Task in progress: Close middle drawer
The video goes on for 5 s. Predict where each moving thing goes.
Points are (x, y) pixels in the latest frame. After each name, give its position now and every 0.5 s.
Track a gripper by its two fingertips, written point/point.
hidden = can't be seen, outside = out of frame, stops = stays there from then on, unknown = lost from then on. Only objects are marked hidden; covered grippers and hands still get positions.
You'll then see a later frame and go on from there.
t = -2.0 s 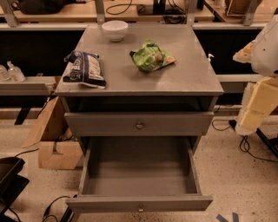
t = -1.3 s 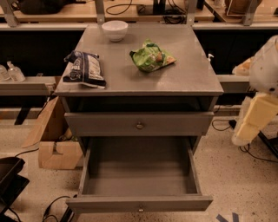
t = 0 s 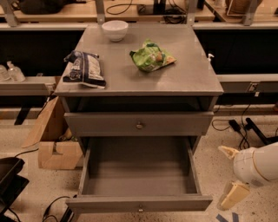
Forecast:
grey wooden drawer with metal knob: (140, 173) (140, 173) (140, 173) (140, 173) (140, 173) (140, 172) (140, 169) (140, 168) (139, 165) (139, 160) (139, 157)
robot gripper: (219, 148)/(221, 208) (219, 148)/(220, 207) (212, 169)/(213, 212) (201, 202)/(203, 219) (194, 220)/(195, 220) (187, 220)/(188, 220) (179, 214)/(180, 218) (178, 211)/(179, 216) (176, 207)/(177, 212) (176, 204)/(177, 208) (174, 196)/(175, 201)

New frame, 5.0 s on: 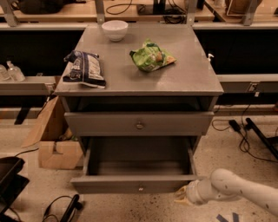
grey wooden drawer with metal knob: (139, 157) (139, 149) (139, 144) (139, 142) (139, 139) (139, 136) (139, 132) stops
robot gripper: (174, 196)/(175, 201) (173, 192)/(174, 196) (169, 186)/(170, 189) (166, 180)/(167, 183) (165, 175)/(166, 178) (165, 171)/(166, 174) (165, 166)/(166, 170) (164, 167)/(165, 172) (164, 165)/(164, 176) (164, 161)/(165, 182) (162, 164)/(162, 177)

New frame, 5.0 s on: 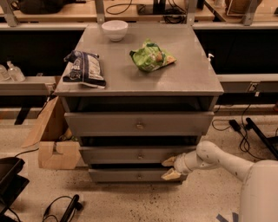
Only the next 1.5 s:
robot gripper: (162, 164)/(162, 177) (169, 174)/(170, 180) (182, 180)/(183, 183) (206, 191)/(207, 195)

